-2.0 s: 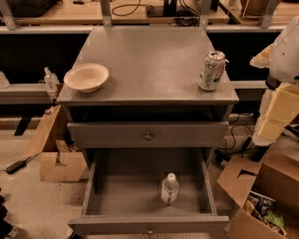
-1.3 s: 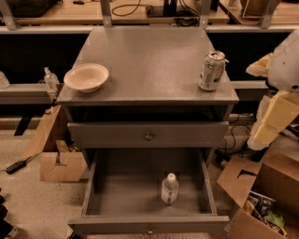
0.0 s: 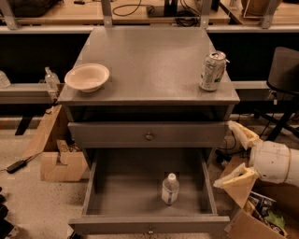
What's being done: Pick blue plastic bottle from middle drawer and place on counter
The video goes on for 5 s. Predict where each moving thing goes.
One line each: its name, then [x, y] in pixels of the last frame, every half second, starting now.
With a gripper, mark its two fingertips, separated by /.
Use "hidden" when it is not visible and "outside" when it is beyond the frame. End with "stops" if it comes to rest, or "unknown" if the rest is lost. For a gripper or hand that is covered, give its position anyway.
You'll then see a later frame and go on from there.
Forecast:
robot gripper with yellow fingers: [229, 123]/[215, 185] [217, 130]/[203, 190] [199, 144]/[187, 200] [189, 153]/[177, 203] [187, 155]/[175, 202] [185, 162]/[173, 207] [182, 169]/[170, 213] [175, 169]/[165, 213] [170, 166]/[161, 209] [164, 167]/[158, 198] [161, 171]/[156, 190]

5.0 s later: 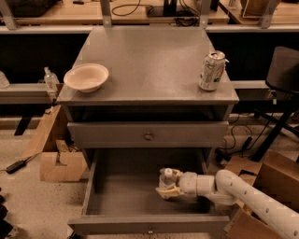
clear plastic bottle with blue label: [167, 184] [168, 184] [175, 174] [181, 138] [175, 68] [161, 23] [142, 19] [143, 17] [141, 10] [139, 8] [139, 13]
robot gripper with yellow fingers: [161, 171]/[156, 190] [162, 171]/[158, 189] [168, 160]/[163, 178] [174, 123]/[165, 141] [164, 51]/[155, 67] [147, 5]/[138, 20] [127, 2]/[118, 14] [128, 1]/[119, 11] [130, 0]/[122, 4] [132, 1]/[125, 2] [131, 3]/[124, 7]

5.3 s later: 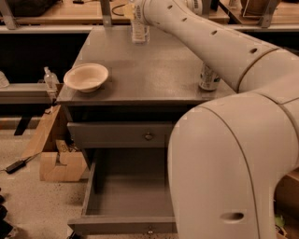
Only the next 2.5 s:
clear plastic bottle with blue label: [139, 16] [139, 24] [139, 29] stops
robot gripper with yellow fingers: [131, 5]/[124, 10] [131, 14]/[124, 19] [132, 20]/[125, 25] [133, 23]/[127, 28] [133, 23]/[126, 28] [133, 22]/[124, 31]

